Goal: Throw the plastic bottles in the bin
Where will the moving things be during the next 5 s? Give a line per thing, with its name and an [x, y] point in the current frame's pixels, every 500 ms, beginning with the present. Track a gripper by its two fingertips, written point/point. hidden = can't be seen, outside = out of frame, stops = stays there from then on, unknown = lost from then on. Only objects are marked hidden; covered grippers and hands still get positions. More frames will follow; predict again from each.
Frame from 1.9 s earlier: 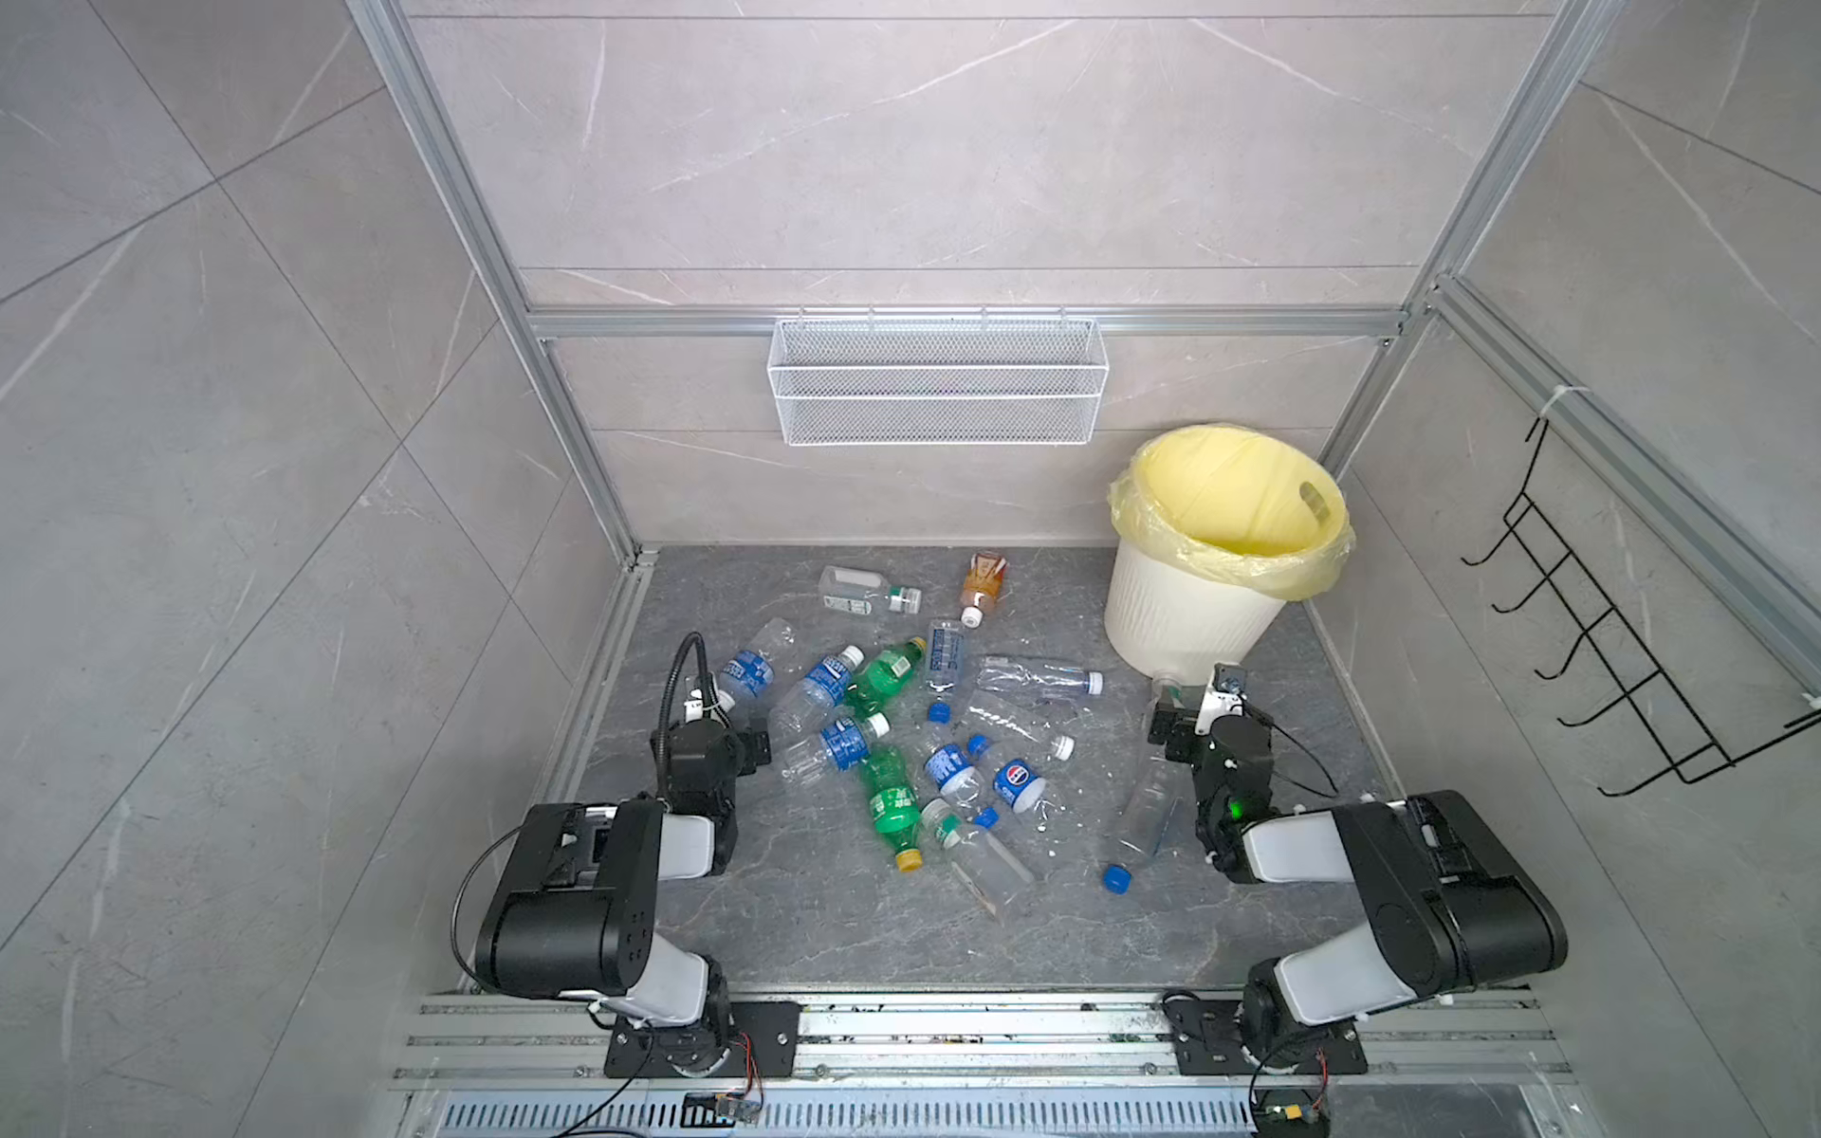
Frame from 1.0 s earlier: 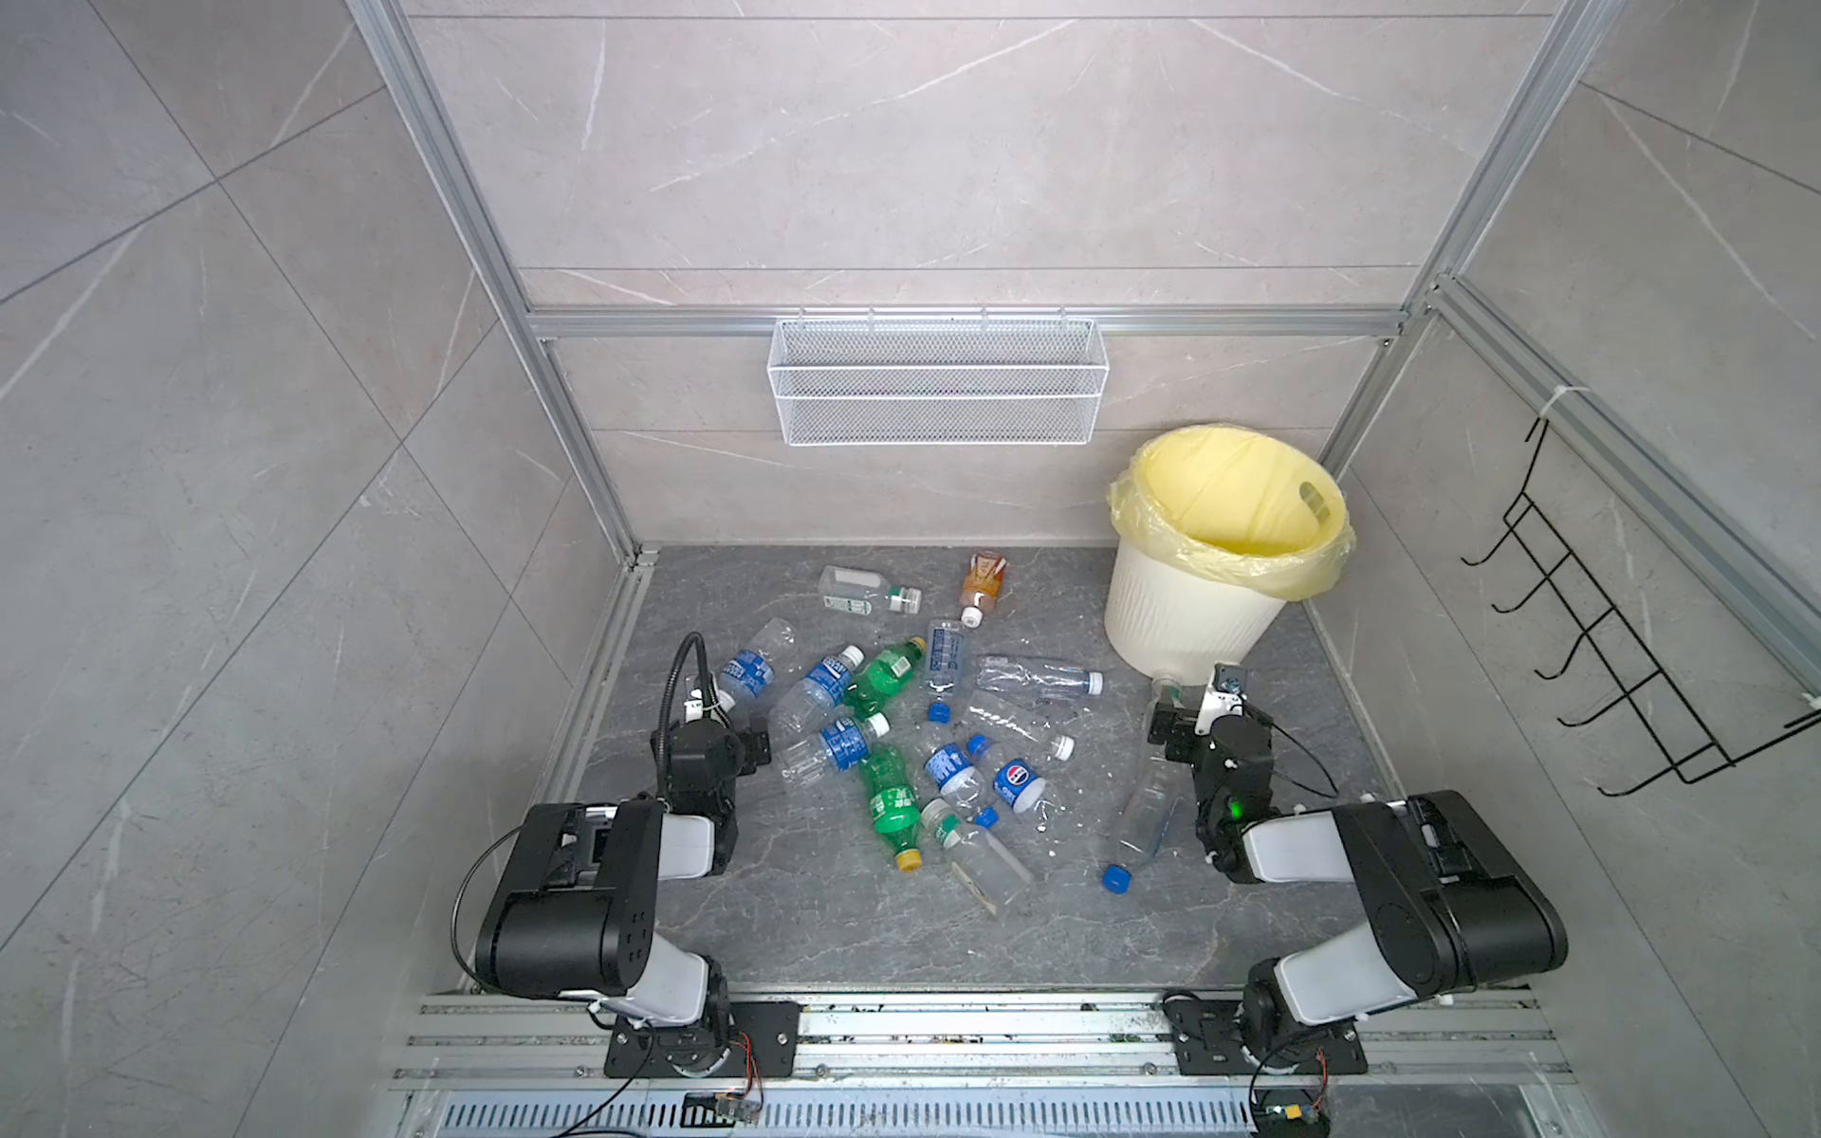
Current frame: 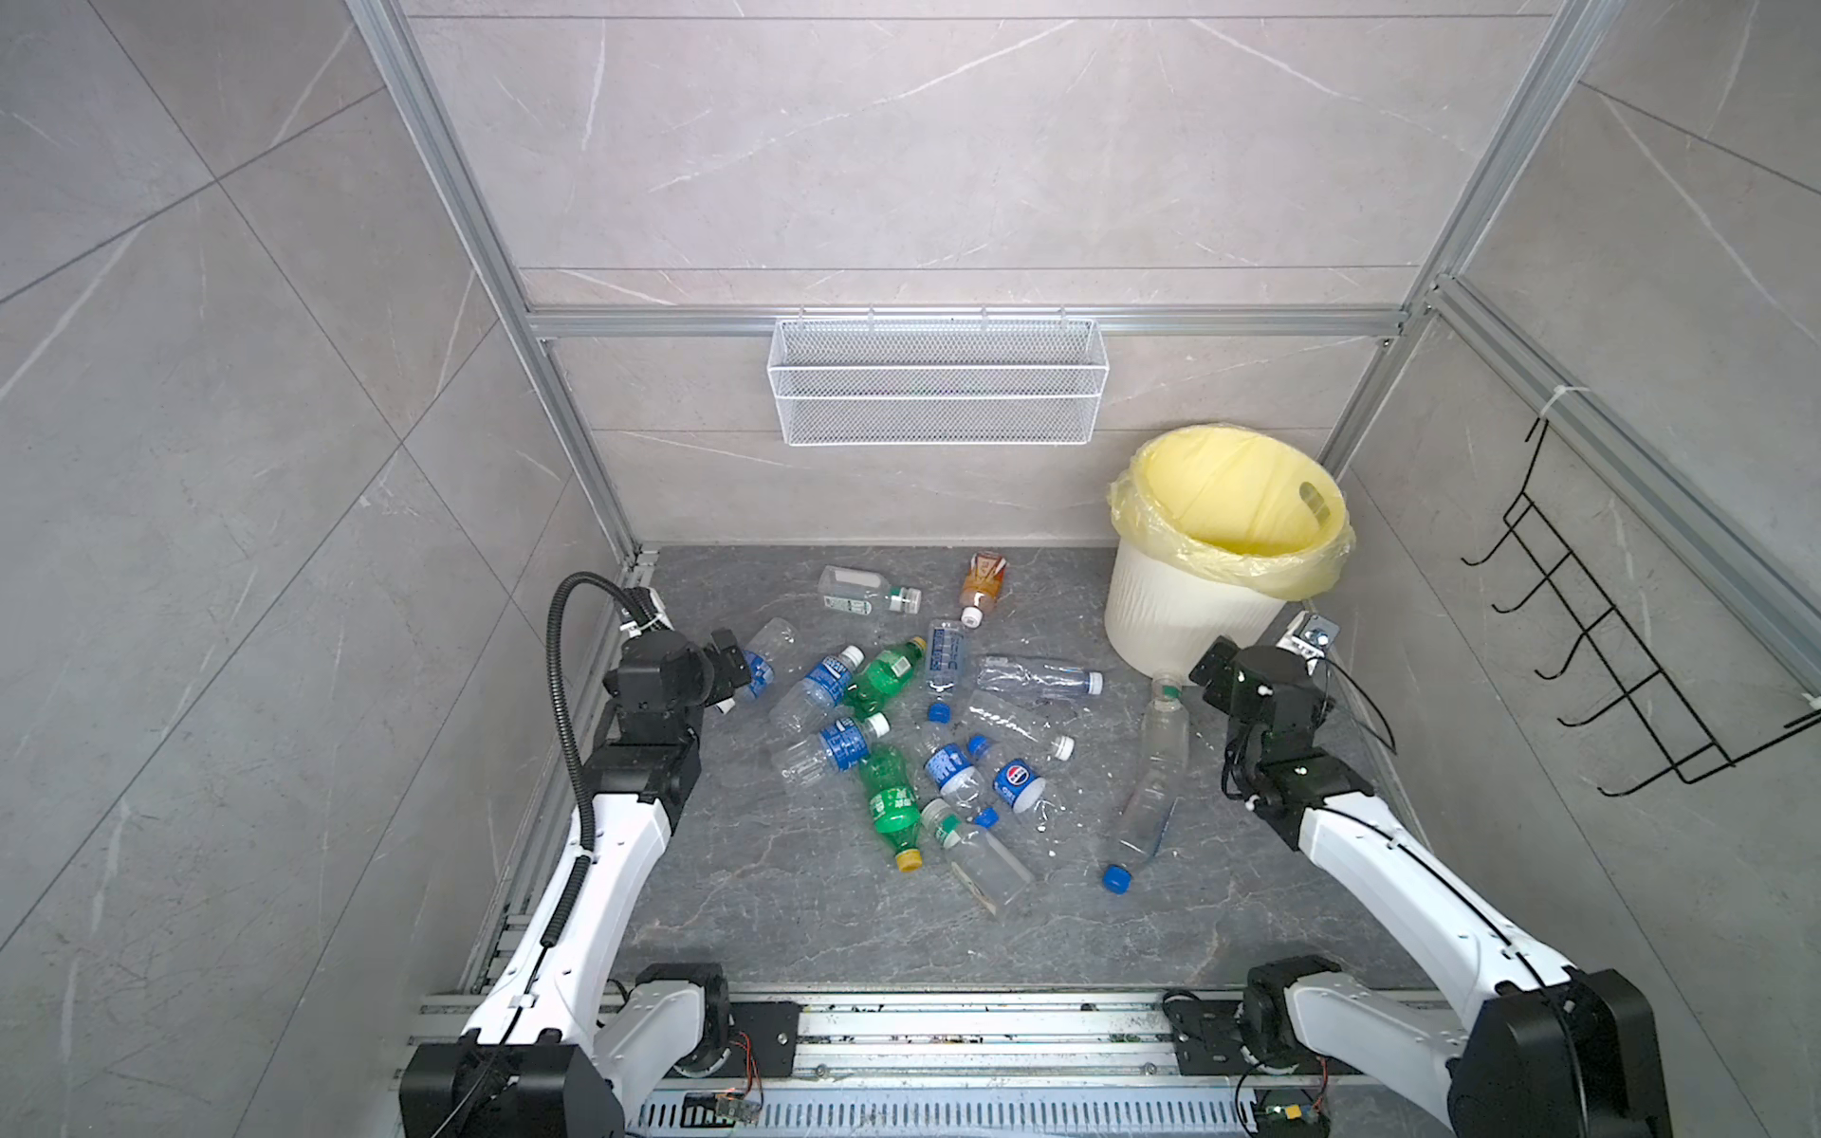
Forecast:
clear bottle with green label: [1164, 731] [1164, 731] [1164, 731] [1164, 731] [1157, 731] [1140, 699] [1141, 598] [1193, 471] hidden hidden hidden
robot's left gripper: [652, 663]/[727, 635] [812, 675]/[887, 668] [894, 700]/[969, 707] [916, 694]/[990, 702] [926, 698]/[1000, 708] [923, 694]/[997, 704] [930, 648]/[1007, 666] [1009, 560]/[1089, 598] [1046, 556]/[1124, 599] [1038, 582]/[1115, 622] [1019, 623]/[1094, 657]
robot's right gripper: [1224, 641]/[1297, 681] [1183, 709]/[1251, 745] [1154, 736]/[1215, 764] [1139, 749]/[1194, 770] [1131, 745]/[1176, 759] [1119, 720]/[1161, 729] [1086, 648]/[1132, 651] [1152, 502]/[1209, 507] [1201, 464]/[1279, 488] [1205, 477]/[1290, 503] [1202, 561]/[1286, 588]

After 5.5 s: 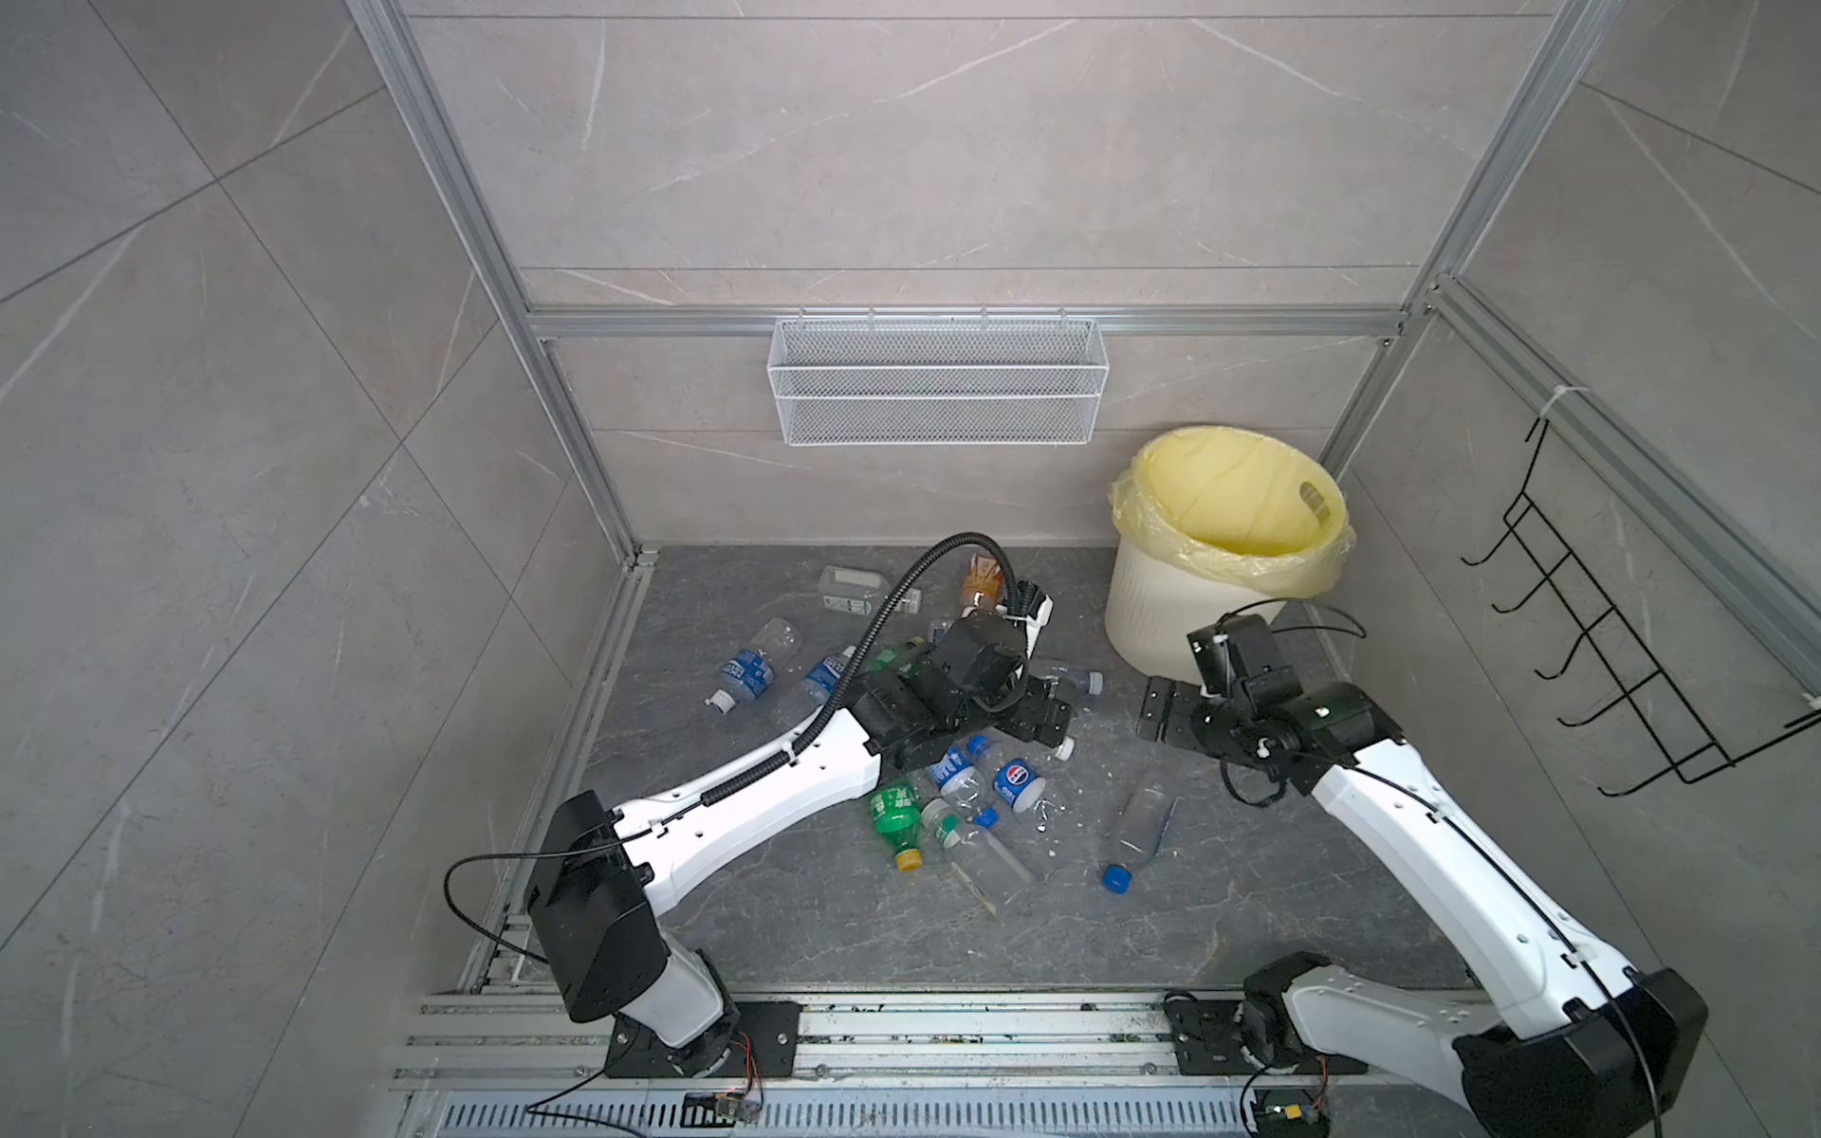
clear bottle with blue cap: [1138, 834] [1138, 834] [1131, 834] [1124, 828] [1124, 757] [1175, 609] [1269, 469] hidden hidden hidden hidden
robot's left gripper: [1005, 664]/[1078, 695] [1006, 694]/[1076, 724] [1006, 696]/[1075, 725] [1007, 696]/[1077, 723] [1006, 688]/[1076, 718] [1039, 584]/[1115, 630] [1085, 507]/[1164, 563] [1099, 525]/[1174, 580] [1071, 544]/[1149, 589] [883, 577]/[959, 584] [720, 646]/[789, 623]
robot's right gripper: [1146, 709]/[1226, 731] [1112, 784]/[1185, 810] [1096, 796]/[1155, 819] [1104, 799]/[1142, 811] [1103, 723]/[1141, 733] [1158, 561]/[1201, 571] [1259, 420]/[1308, 432] [1235, 401]/[1315, 434] [1231, 433]/[1313, 466] [1105, 511]/[1184, 526] [902, 643]/[974, 627]

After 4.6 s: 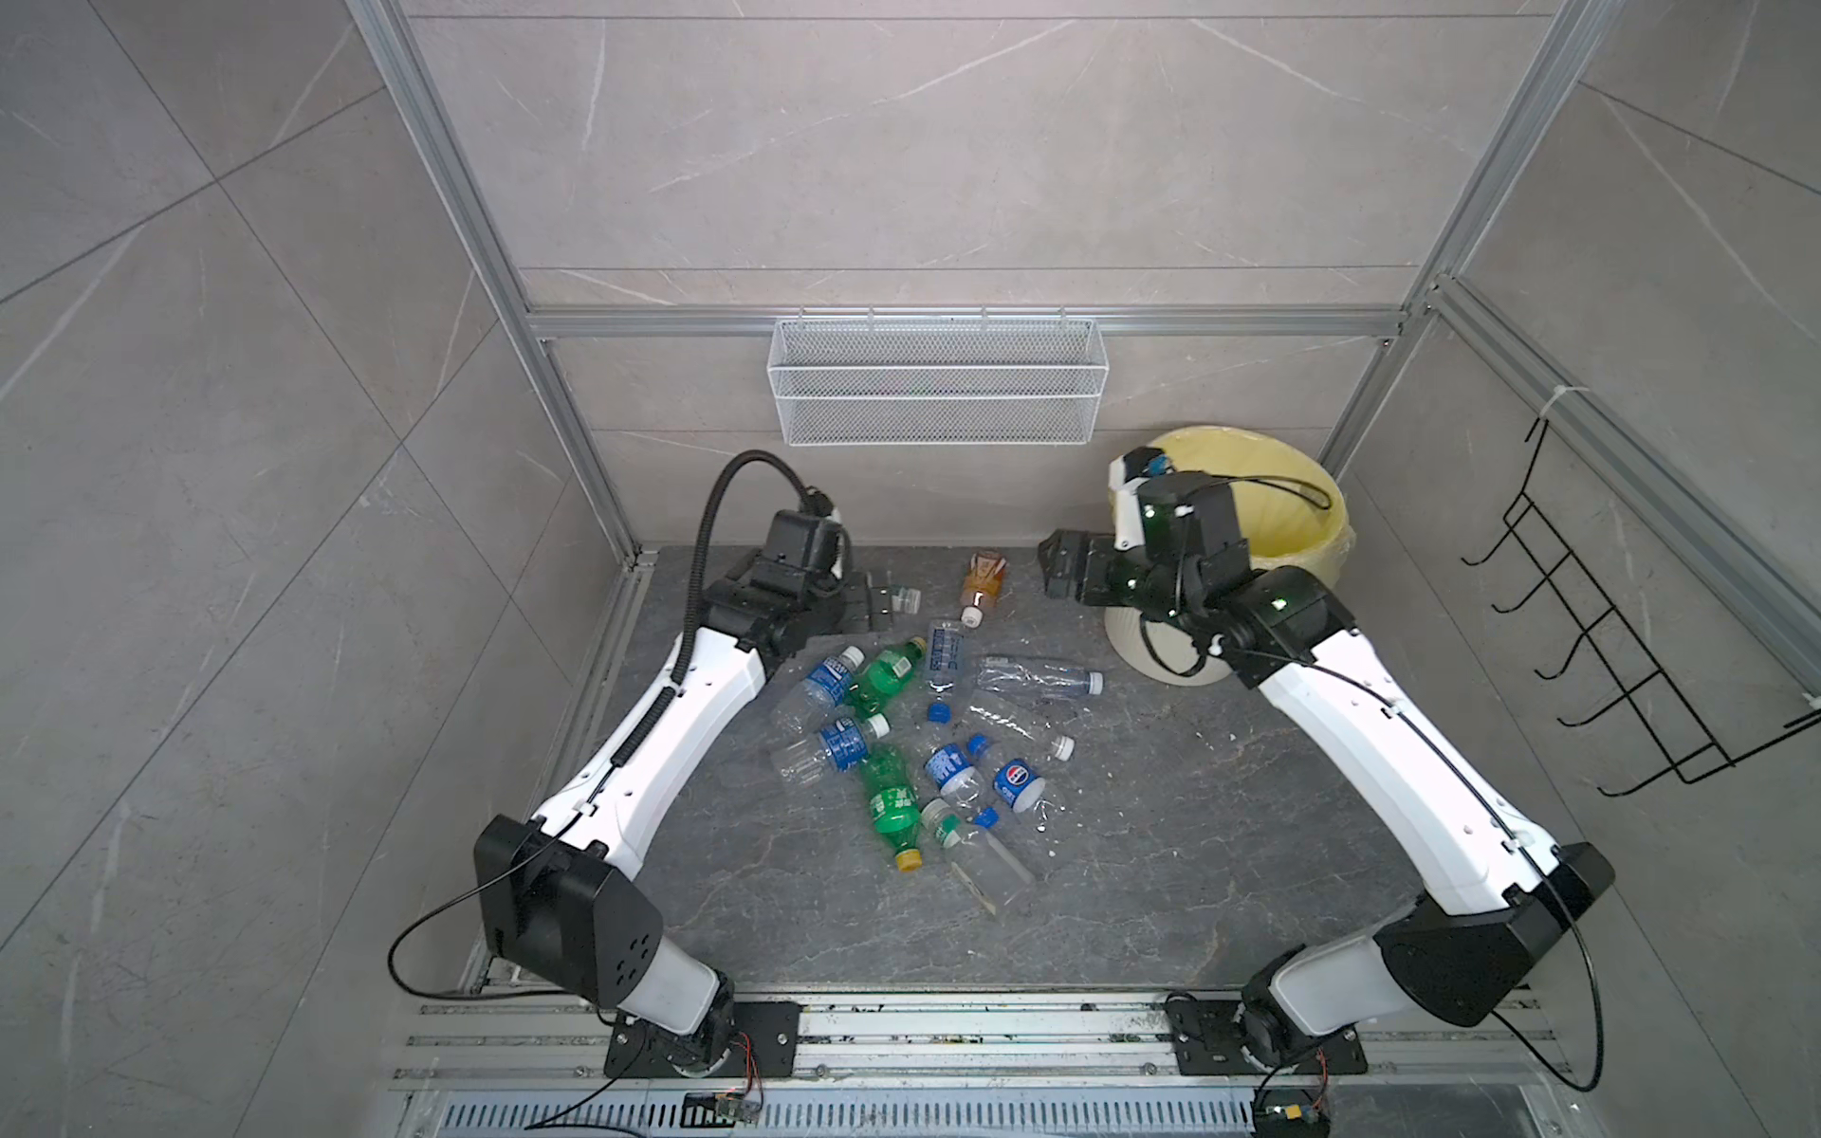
blue-label bottle with white cap: hidden [754, 666] [755, 666] [759, 665] [755, 661] [764, 645] [800, 600] [939, 617] [982, 643] [986, 643] [1016, 620]
robot's left gripper: [814, 600]/[888, 595] [710, 658]/[777, 633] [724, 674]/[784, 652] [722, 682]/[784, 663] [726, 686]/[781, 672] [743, 681]/[779, 671] [793, 629]/[827, 616] [922, 641]/[953, 639] [969, 659]/[997, 661] stops
robot's right gripper: [1042, 549]/[1119, 554] [876, 669]/[946, 652] [852, 679]/[920, 669] [847, 692]/[913, 683] [864, 694]/[928, 688] [877, 704]/[941, 701] [904, 646]/[967, 651] [971, 579]/[1031, 595] [971, 593]/[1025, 614] stops

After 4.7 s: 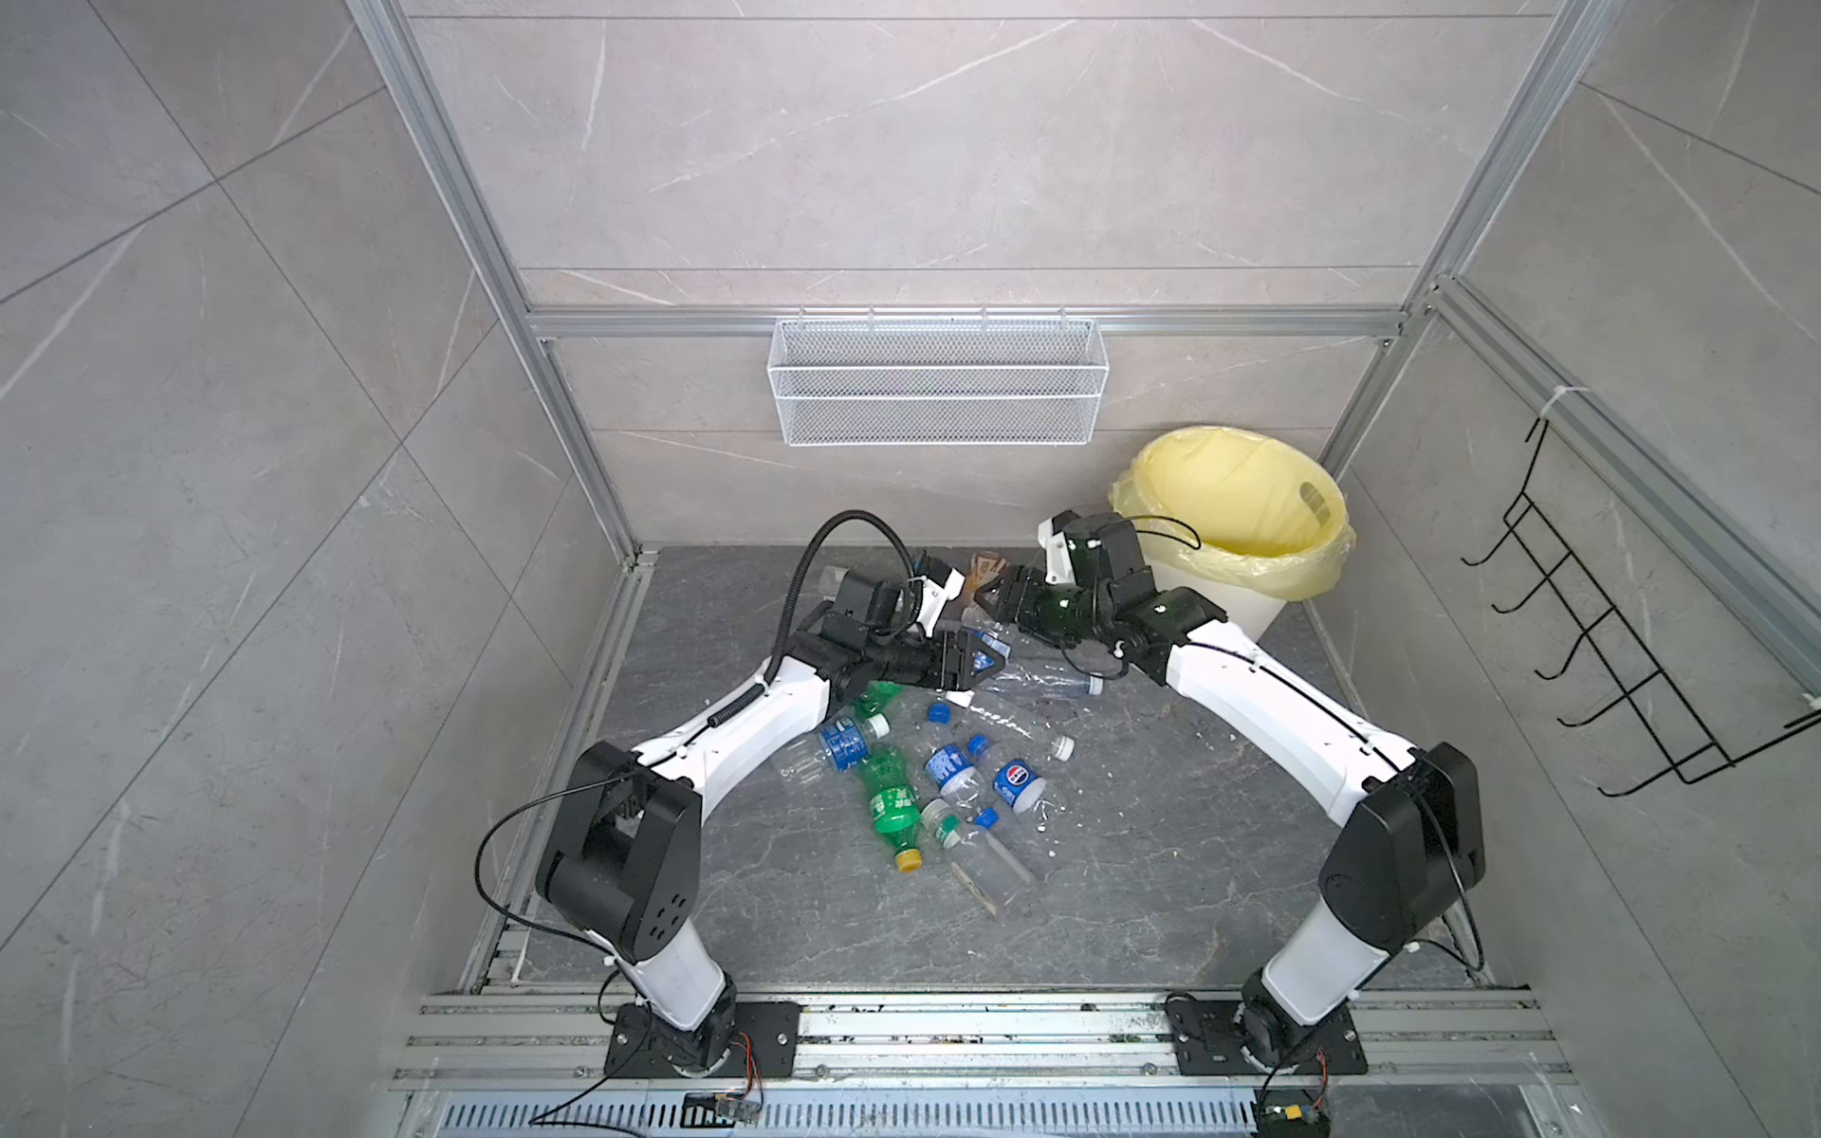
blue-label bottle with white cap: [987, 643] [1042, 599] [1096, 555] [1141, 532] [1177, 526] [1214, 519] hidden hidden hidden hidden hidden
robot's left gripper: [972, 661]/[1004, 664] [972, 663]/[1016, 668] [991, 650]/[1046, 667] [1099, 553]/[1164, 589] [1139, 526]/[1206, 570] [1127, 540]/[1194, 584] [1108, 571]/[1174, 612] [1082, 576]/[1150, 612] [984, 589]/[1054, 599] [842, 653]/[913, 647] [779, 725]/[846, 706]
robot's right gripper: [977, 596]/[1010, 612] [996, 595]/[1029, 609] [1054, 548]/[1093, 557] [1202, 426]/[1257, 437] [1316, 353]/[1377, 370] [1232, 448]/[1311, 472] [1228, 437]/[1308, 466] [1226, 449]/[1304, 482] [1161, 508]/[1238, 534] [1028, 602]/[1102, 605] [921, 705]/[992, 692]

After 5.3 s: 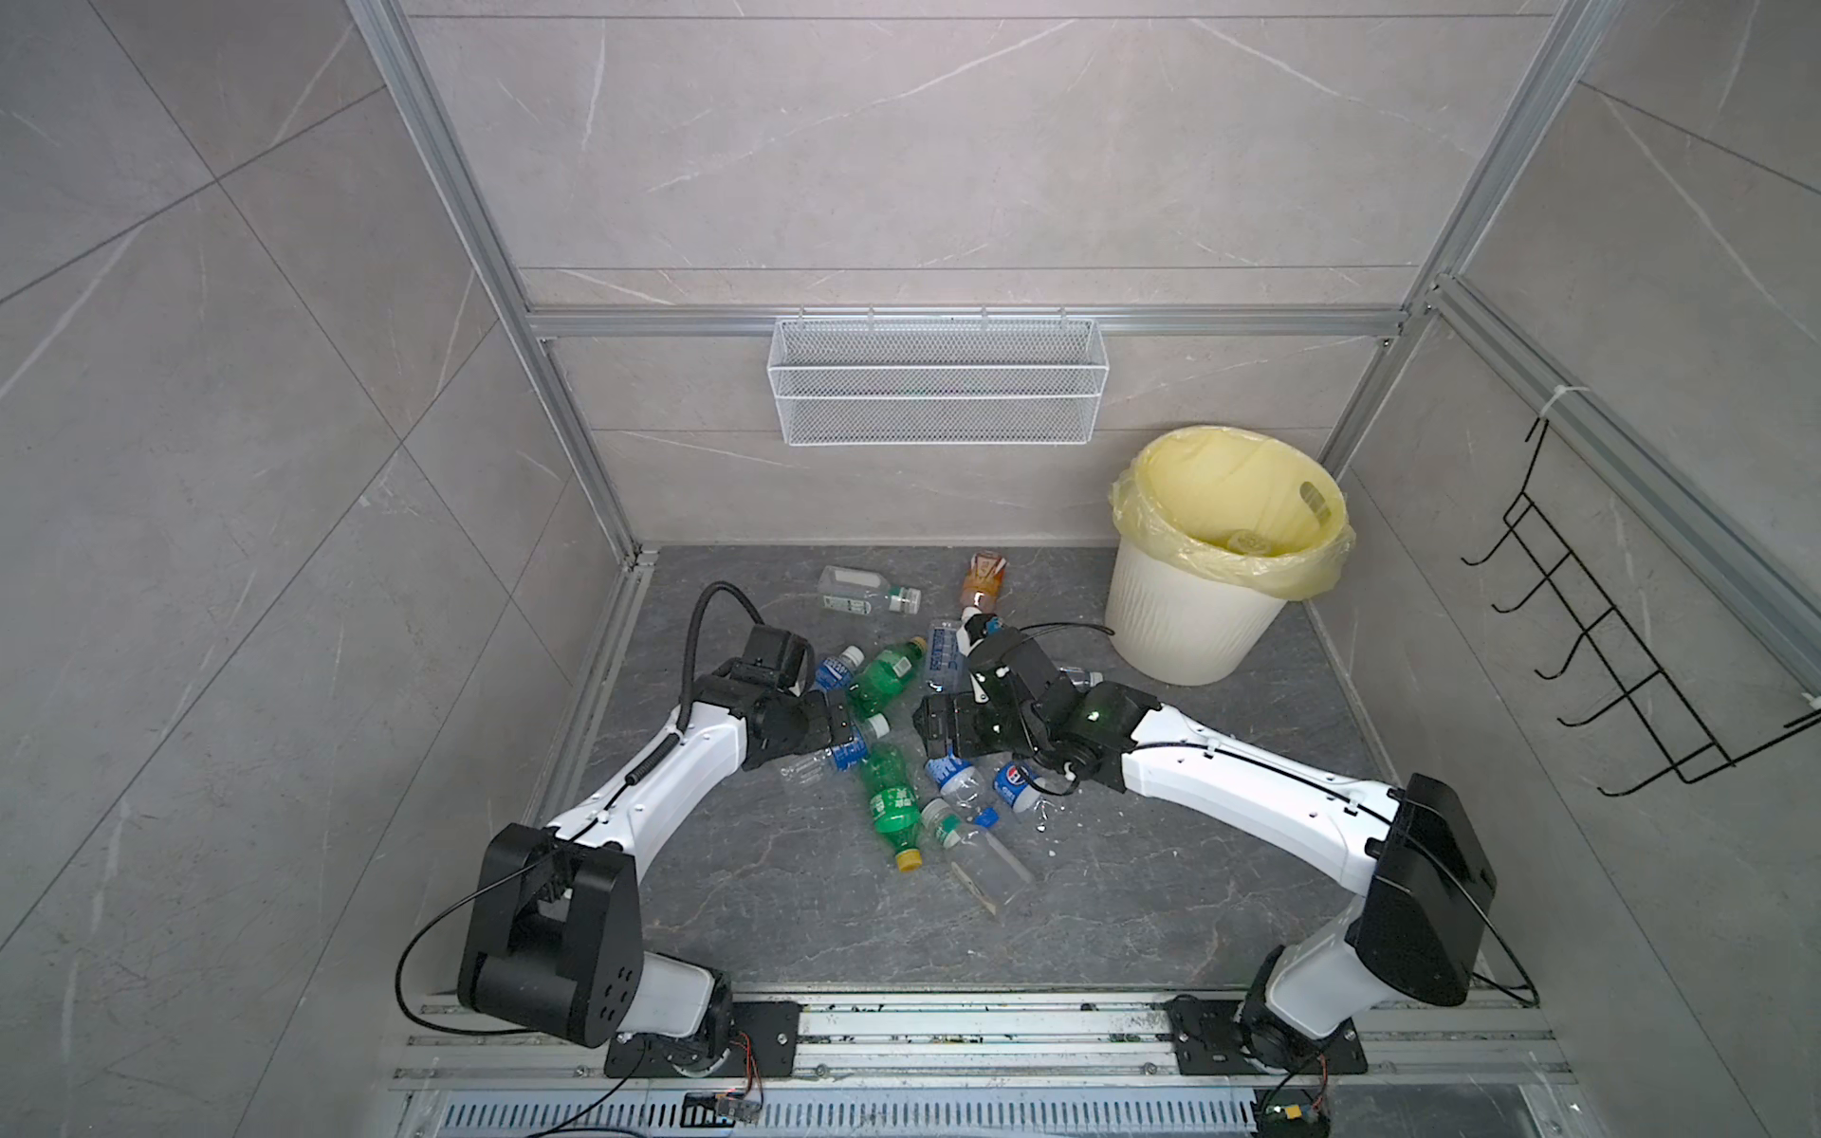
blue-label bottle with white cap: [828, 748] [834, 745] [831, 746] [831, 748] [831, 748] [831, 748] [832, 745] [839, 737] [875, 694] [932, 683] [948, 683]
robot's left gripper: [778, 745]/[845, 726] [779, 765]/[844, 744] [783, 782]/[844, 759] [793, 789]/[848, 767] [801, 796]/[856, 774] [810, 793]/[856, 775] [820, 791]/[857, 776] [831, 779]/[865, 766] [859, 735]/[893, 727] [939, 717]/[972, 721] [947, 717]/[980, 722]
robot's right gripper: [916, 720]/[984, 711] [916, 728]/[983, 719] [918, 734]/[986, 726] [916, 733]/[984, 727] [913, 737]/[980, 731] [914, 736]/[981, 733] [913, 733]/[978, 732] [917, 724]/[981, 726] [945, 689]/[1008, 696] [959, 648]/[1015, 664] [955, 662]/[1002, 678]

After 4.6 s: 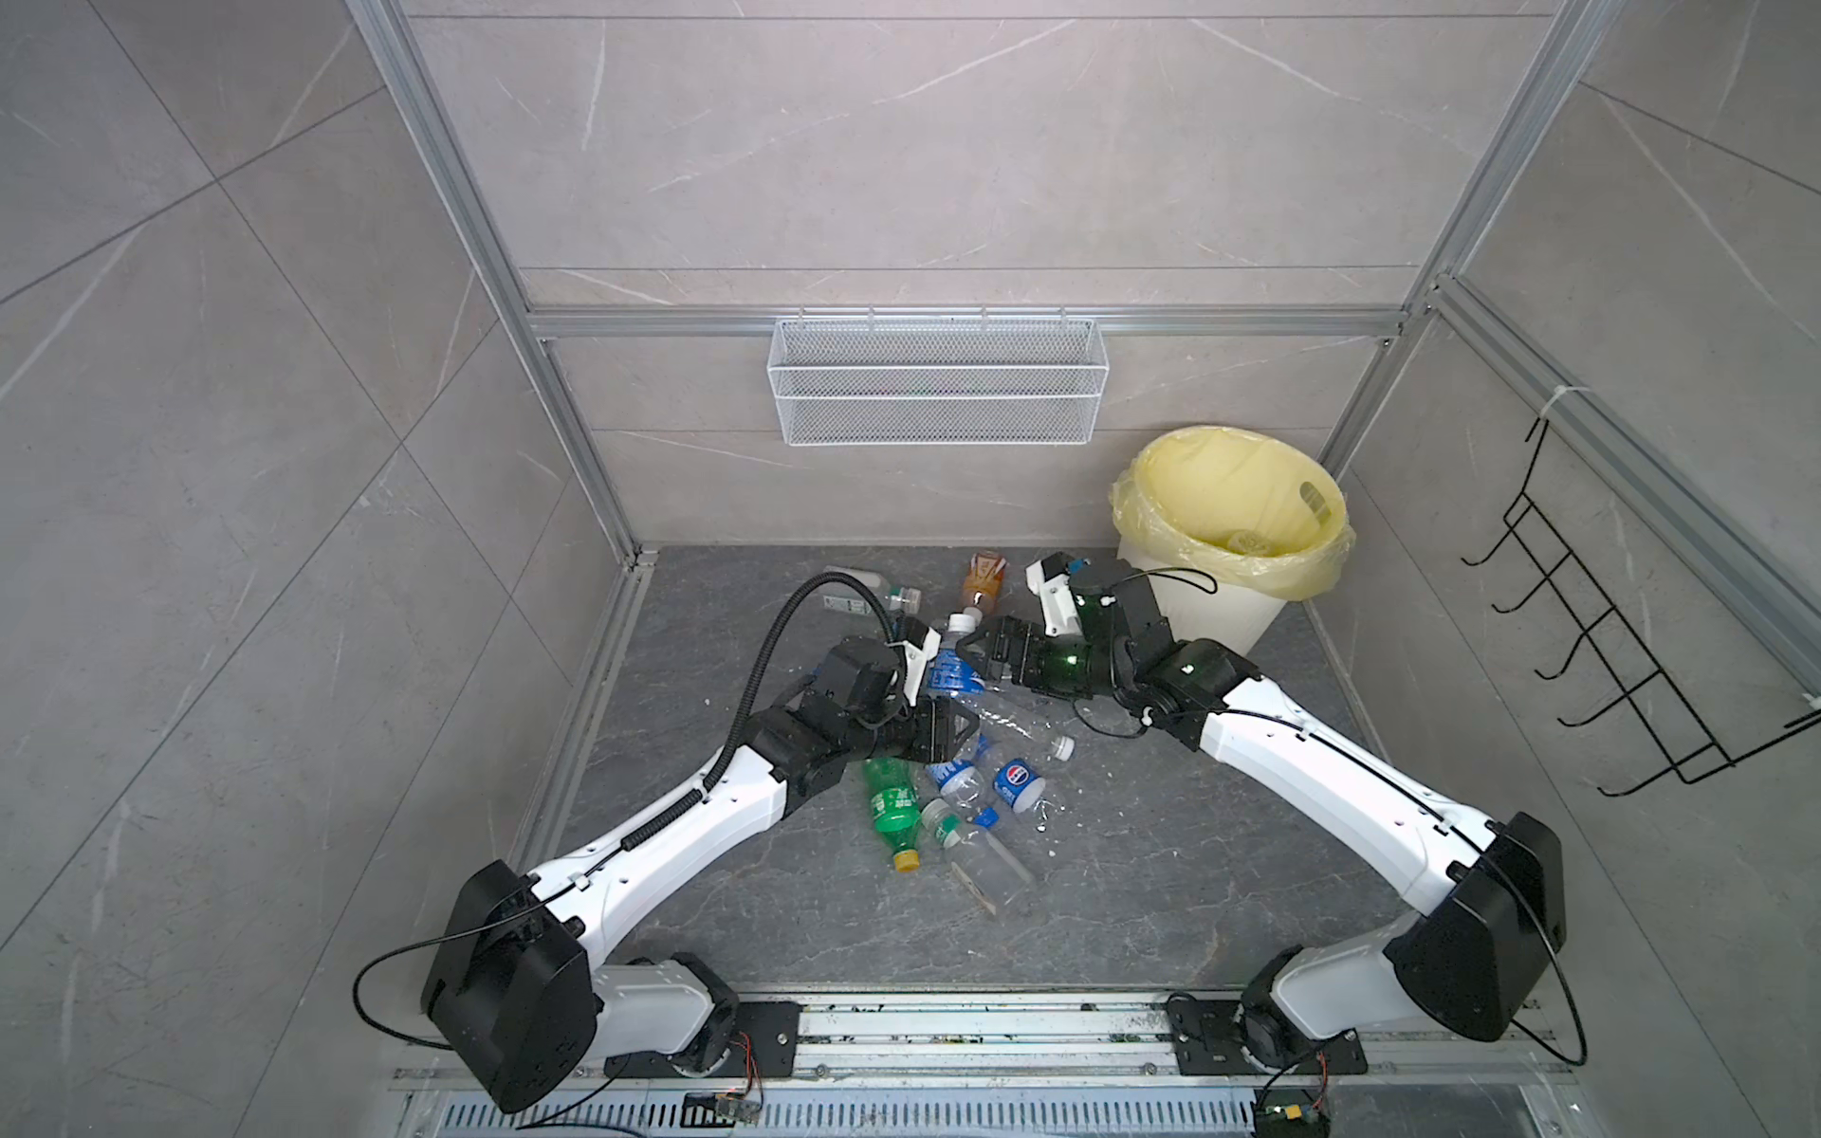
blue-label bottle with white cap: [945, 683] [950, 683] [953, 683] [972, 676] [1026, 644] [1142, 555] [1280, 461] [1340, 418] hidden hidden hidden
robot's left gripper: [943, 718]/[976, 723] [949, 718]/[982, 723] [955, 720]/[988, 726] [950, 720]/[994, 728] [952, 696]/[1017, 716] [1021, 635]/[1091, 678] [1107, 558]/[1179, 611] [1121, 549]/[1192, 605] [1112, 563]/[1180, 617] [1096, 562]/[1168, 609] [941, 598]/[1013, 617]
robot's right gripper: [957, 648]/[1011, 664] [953, 662]/[997, 679] [950, 667]/[983, 681] [956, 668]/[988, 681] [1011, 636]/[1043, 649] [1129, 538]/[1164, 554] [1291, 423]/[1334, 444] [1275, 396]/[1336, 433] [1256, 427]/[1321, 470] [1252, 429]/[1313, 474] [1165, 473]/[1224, 510]

